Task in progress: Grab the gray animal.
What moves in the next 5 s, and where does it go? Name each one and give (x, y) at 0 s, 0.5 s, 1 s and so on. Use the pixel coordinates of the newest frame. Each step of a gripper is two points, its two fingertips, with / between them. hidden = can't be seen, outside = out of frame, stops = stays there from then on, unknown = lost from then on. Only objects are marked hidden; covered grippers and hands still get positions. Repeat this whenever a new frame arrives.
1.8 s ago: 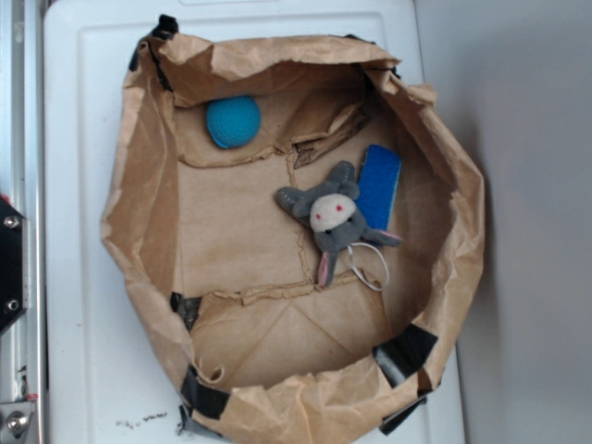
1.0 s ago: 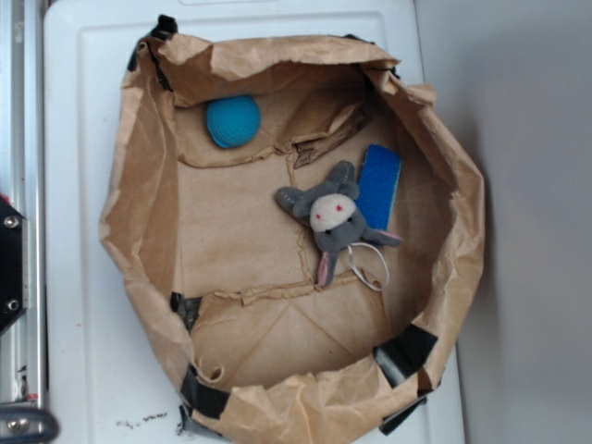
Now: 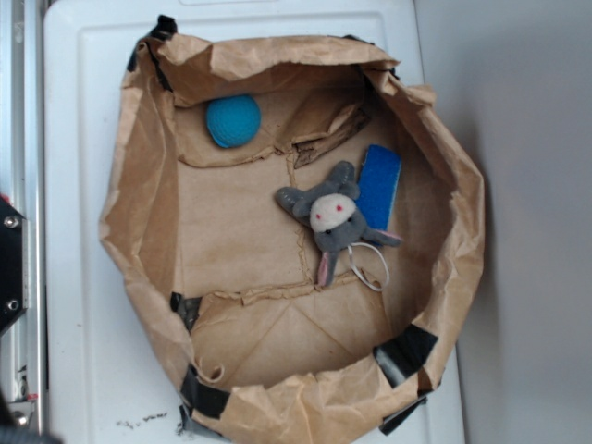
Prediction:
black robot gripper: outside outside (245, 282)/(240, 140) (323, 237)/(286, 143) (369, 210)/(314, 145) (379, 213)/(359, 132) (322, 237)/(351, 141) (160, 282)/(229, 171) (125, 292)/(201, 178) (186, 240)/(266, 141) (237, 203)/(314, 117)

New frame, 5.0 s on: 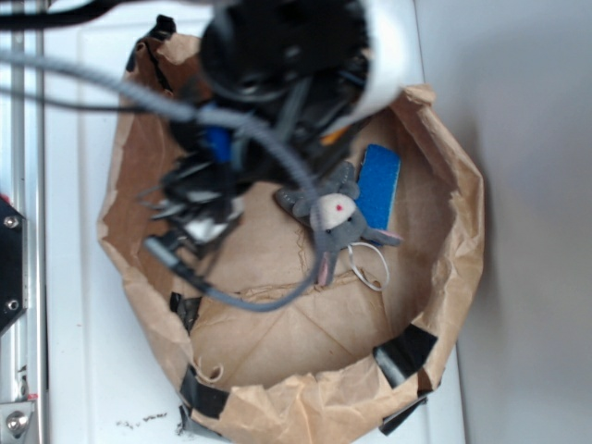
gray plush donkey: (331, 216) (331, 216) (331, 216) (330, 219) (322, 230) (324, 234) (328, 233) (331, 232) (329, 234) (312, 239) (282, 249)
black robot gripper: (237, 203)/(314, 117) (269, 217)/(339, 144) (293, 227)/(357, 165) (301, 233)/(357, 180) (296, 248)/(335, 210) (304, 251)/(335, 221) (308, 251)/(339, 220) (315, 249)/(345, 218) (315, 253)/(346, 222) (300, 259)/(331, 228) (270, 268)/(302, 234)

